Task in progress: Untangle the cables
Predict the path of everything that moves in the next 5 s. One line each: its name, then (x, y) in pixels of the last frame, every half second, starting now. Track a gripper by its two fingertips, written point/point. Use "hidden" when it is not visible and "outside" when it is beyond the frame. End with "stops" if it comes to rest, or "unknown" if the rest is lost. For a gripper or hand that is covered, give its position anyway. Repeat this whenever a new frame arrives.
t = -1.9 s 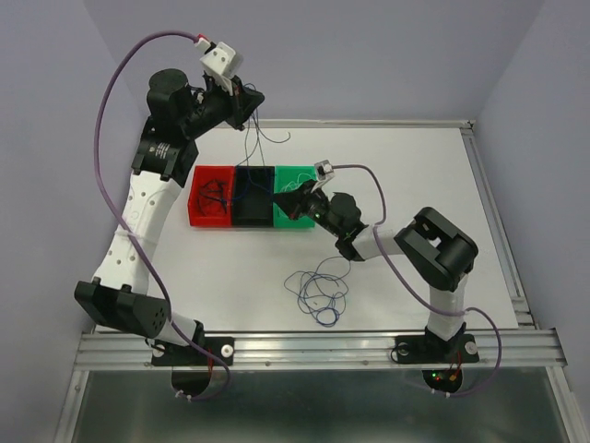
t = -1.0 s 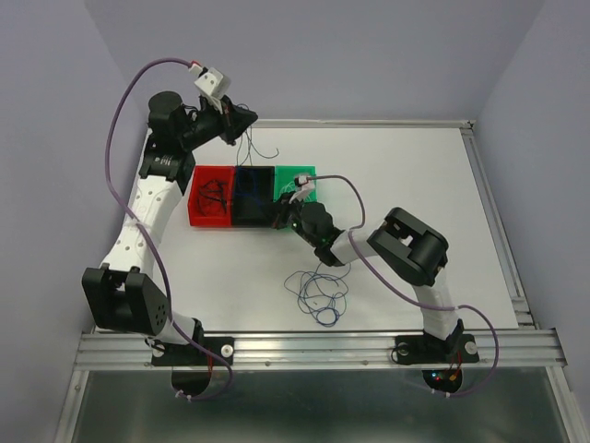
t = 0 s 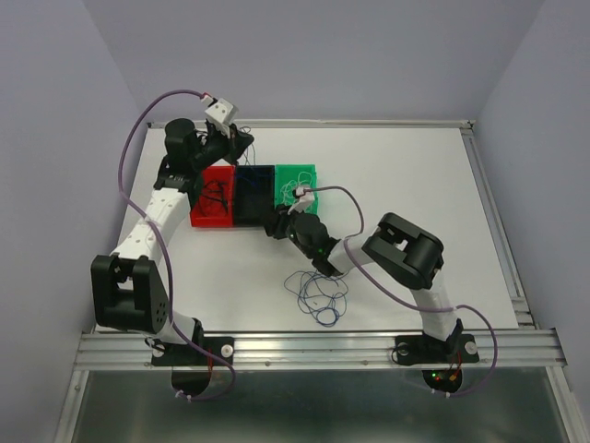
blue cable: (251, 177) (251, 182) (252, 189) (252, 193) (253, 194) (253, 194) hidden hidden hidden hidden (253, 194)
blue cable: (319, 299) (319, 299) (319, 299) (319, 299) (319, 299) (319, 299) (319, 299) (319, 299) (319, 299) (320, 298) (328, 280)
blue cable: (320, 290) (320, 290) (320, 290) (320, 290) (320, 290) (320, 290) (320, 290) (320, 290) (320, 290) (321, 288) (331, 264)
robot's left gripper: (253, 137)/(253, 137) (253, 145)/(253, 145) (263, 165)/(263, 165) (261, 186)/(261, 186) (254, 192)/(262, 196) (240, 170)/(257, 179) (247, 184)/(266, 198) (273, 196)/(288, 217) (272, 196)/(288, 217) (273, 196)/(288, 217) (283, 200)/(296, 222)
robot's right gripper: (261, 215)/(270, 214) (280, 218)/(289, 216) (299, 219)/(309, 218) (304, 220)/(313, 219) (304, 219)/(314, 218) (300, 220)/(322, 218) (307, 264)/(337, 259) (339, 269)/(367, 271) (348, 266)/(371, 267) (348, 261)/(348, 261) (352, 223)/(352, 223)

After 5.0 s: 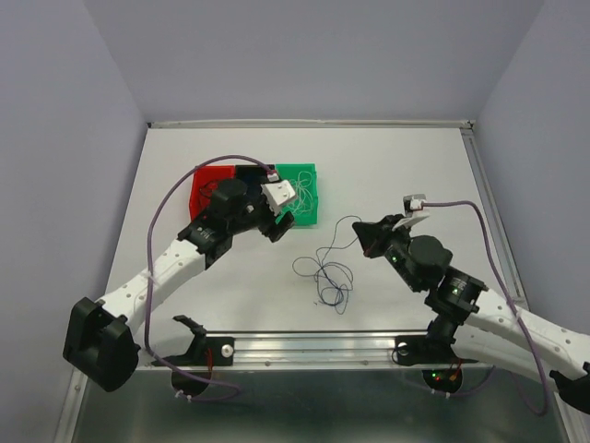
blue cable: (328, 281) (317, 234) (289, 246) (276, 243) (264, 242) (263, 238) (256, 210) (254, 202) (254, 229) (248, 241) (238, 220)
blue cable: (331, 264) (319, 222) (297, 234) (285, 230) (275, 227) (282, 229) (307, 232) (340, 219) (308, 249) (287, 269) (282, 273)
robot's left gripper: (283, 200)/(296, 222) (302, 198)/(311, 227) (311, 215)/(311, 215) (290, 200)/(290, 200) (285, 206)/(285, 206) (281, 205)/(281, 205) (225, 167)/(225, 167) (193, 162)/(193, 162) (218, 170)/(218, 170) (234, 171)/(234, 171) (220, 105)/(220, 105)
robot's right gripper: (352, 223)/(352, 223) (319, 181)/(319, 181) (309, 180)/(316, 176) (308, 258)/(327, 240) (271, 262)/(281, 243) (274, 248)/(274, 248) (327, 232)/(327, 232) (383, 219)/(383, 219) (347, 237)/(362, 231) (267, 268)/(283, 246) (265, 258)/(267, 254)

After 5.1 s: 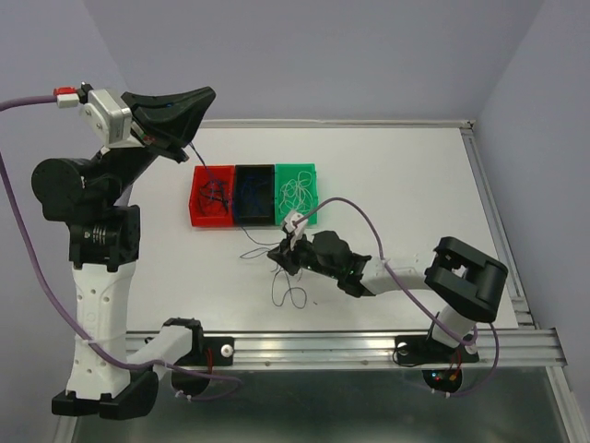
blue cable: (236, 214) (242, 229) (255, 258) (257, 246) (256, 245) (262, 251) (263, 236) (266, 236) (269, 236) (266, 224) (256, 193)
blue cable: (280, 274) (267, 261) (284, 264) (278, 272) stops
robot's left gripper: (213, 88)/(213, 88) (245, 125)/(245, 125) (263, 195)/(263, 195) (265, 203)/(265, 203) (263, 198)/(263, 198) (264, 201)/(264, 201) (270, 218)/(270, 218) (280, 228)/(279, 239) (289, 233)/(288, 242) (291, 217)/(291, 217) (268, 185)/(268, 185)
robot's right gripper: (266, 256)/(266, 255) (263, 235)/(263, 234) (262, 224)/(271, 214) (259, 232)/(276, 213) (265, 285)/(276, 262) (267, 255)/(267, 255) (276, 223)/(276, 223) (273, 219)/(273, 219) (269, 218)/(269, 218) (275, 210)/(293, 195) (293, 212)/(317, 199)

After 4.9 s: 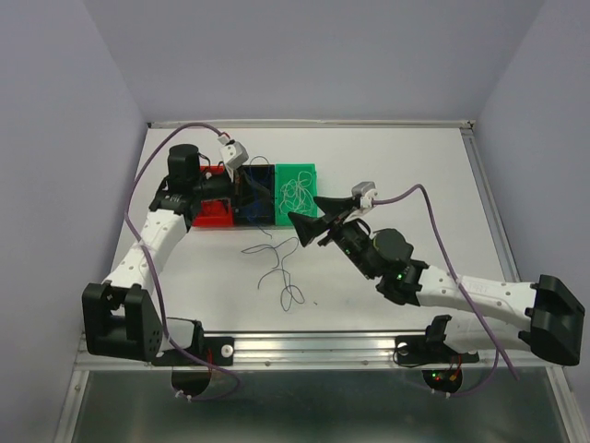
blue cable: (257, 198) (254, 179) (253, 188) stops
blue cable: (278, 270) (278, 270) (278, 270) (278, 270) (278, 270) (278, 270) (279, 275) (276, 279) (267, 245) (257, 202) (247, 159)
robot's left gripper: (270, 193)/(270, 193) (265, 166)/(265, 166) (261, 178)/(261, 178) (258, 187)/(264, 189) (235, 162)/(262, 173) (259, 210)/(281, 231) (281, 255)/(294, 281) (286, 273)/(286, 273) (275, 206)/(275, 206) (256, 148)/(256, 148) (249, 134)/(249, 134)
robot's right gripper: (289, 211)/(312, 197) (303, 216)/(326, 204) (313, 218)/(335, 206) (308, 222)/(332, 213) (304, 238)/(332, 229) (310, 231)/(338, 224) (322, 233)/(349, 227) (325, 233)/(352, 227) stops

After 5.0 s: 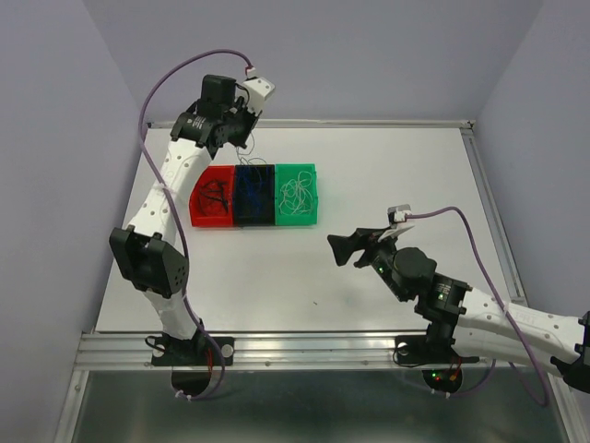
blue cable: (247, 159) (247, 147) (255, 183) (255, 196) (257, 201) (256, 199) (256, 199) (256, 199) (256, 199) (256, 196) (254, 192)
robot's left gripper: (249, 133)/(249, 133) (247, 97)/(247, 97) (254, 148)/(254, 148) (258, 184)/(258, 184) (259, 201)/(259, 201) (249, 171)/(260, 178) (254, 210)/(266, 224) (261, 228)/(271, 241) (269, 239)/(269, 239) (263, 207)/(263, 207) (257, 203)/(257, 203)

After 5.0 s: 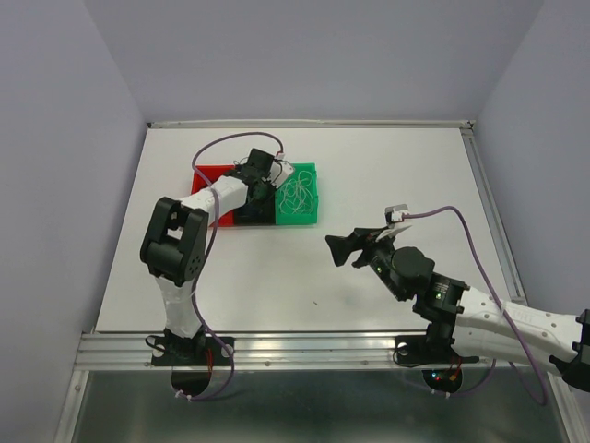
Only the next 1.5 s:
robot's left gripper: (257, 203)/(257, 203) (252, 186)/(263, 195) (228, 185)/(255, 203) (210, 208)/(242, 227)
robot's right gripper: (327, 235)/(353, 228) (327, 234)/(354, 228) (338, 235)/(366, 229) (370, 240)/(396, 237)

